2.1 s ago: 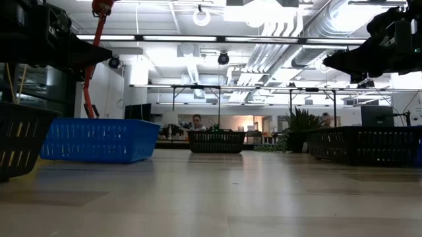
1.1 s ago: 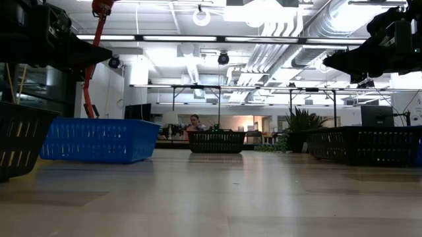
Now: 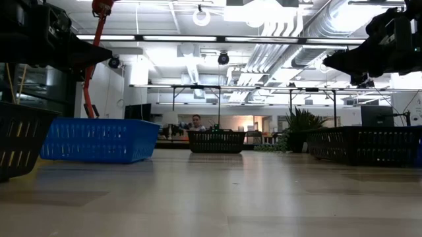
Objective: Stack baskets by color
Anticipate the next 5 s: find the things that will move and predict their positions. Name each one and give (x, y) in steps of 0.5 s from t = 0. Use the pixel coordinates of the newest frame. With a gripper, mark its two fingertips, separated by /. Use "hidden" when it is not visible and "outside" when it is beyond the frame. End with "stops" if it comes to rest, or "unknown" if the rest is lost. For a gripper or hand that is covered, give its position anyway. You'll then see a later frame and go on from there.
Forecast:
black plastic basket: (216, 142) (216, 142) (216, 142) (216, 142) (217, 142) (217, 142) (220, 142) (259, 108) (320, 63) (365, 89) (360, 106)
robot's right gripper: (324, 62)/(324, 62) (327, 26)/(327, 27) (286, 41)/(289, 51) (248, 82)/(260, 88) (235, 121)/(249, 126) (234, 135)/(249, 139) (240, 136)/(248, 139) (246, 121)/(247, 121) (311, 52)/(311, 52) (326, 83)/(326, 83) (318, 105)/(318, 105)

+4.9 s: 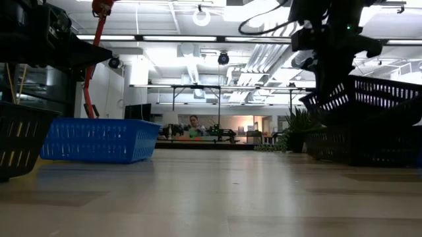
black plastic basket: (361, 104) (353, 113) (357, 124) (359, 128) (359, 128) (359, 130) (360, 134) (361, 138) stops
robot's left gripper: (113, 55)/(113, 55) (113, 55)/(113, 55) (113, 55)/(113, 55) (113, 55)/(113, 55) (113, 54)/(113, 54) (113, 53)/(113, 53) (113, 54)/(113, 54) (111, 37)/(111, 37) (114, 24)/(112, 20) (119, 22)/(98, 5) (48, 71)/outside
robot's right gripper: (319, 101)/(319, 101) (309, 107)/(309, 107) (310, 107)/(308, 108) (320, 90)/(316, 93) (304, 76)/(304, 76) (309, 104)/(309, 104) (297, 85)/(297, 85) (287, 64)/(287, 64) (304, 55)/(304, 55) (293, 43)/(293, 43) (293, 48)/(293, 48)

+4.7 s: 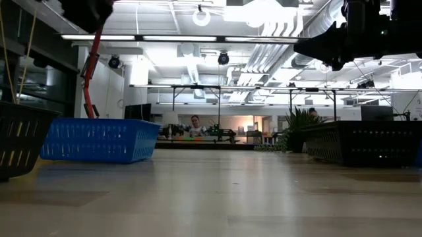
black plastic basket: (362, 140) (362, 140) (362, 140) (362, 140) (362, 140) (362, 140) (359, 140) (352, 140) (344, 138) stops
black plastic basket: (362, 146) (362, 146) (362, 146) (362, 146) (362, 146) (362, 146) (359, 146) (352, 146) (345, 144) stops
black plastic basket: (13, 140) (13, 134) (13, 129) (47, 76) (178, 19) (323, 57) (355, 84) (343, 91) (338, 83) (333, 92) (339, 125)
robot's left gripper: (89, 26)/(50, 1) (47, 99)/outside (34, 150)/outside (48, 48)/(47, 48) (207, 2)/(207, 2) (303, 61)/(303, 61) (316, 82)/(316, 82) (312, 92)/(312, 92) (303, 78)/(303, 78) (304, 83)/(304, 83) (303, 84)/(304, 83)
robot's right gripper: (293, 46)/(293, 46) (293, 48)/(293, 48) (293, 52)/(293, 52) (293, 48)/(293, 48) outside outside outside outside stops

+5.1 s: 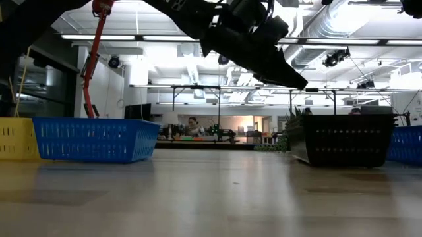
blue plastic basket: (415, 145) (415, 145) (415, 145) (415, 145) (415, 145) (415, 145) (415, 145) (415, 145) (415, 139) (414, 100) (413, 42)
robot's left gripper: (302, 82)/(303, 81) (250, 10)/outside outside (142, 5)/outside (141, 3)/outside (141, 7)/outside (141, 6)/outside (141, 6)/outside (141, 6)/outside stops
robot's right gripper: outside outside outside outside/(283, 1) (282, 9)/(280, 22) (350, 63)/(348, 74) outside outside outside (381, 63)/(381, 63) outside

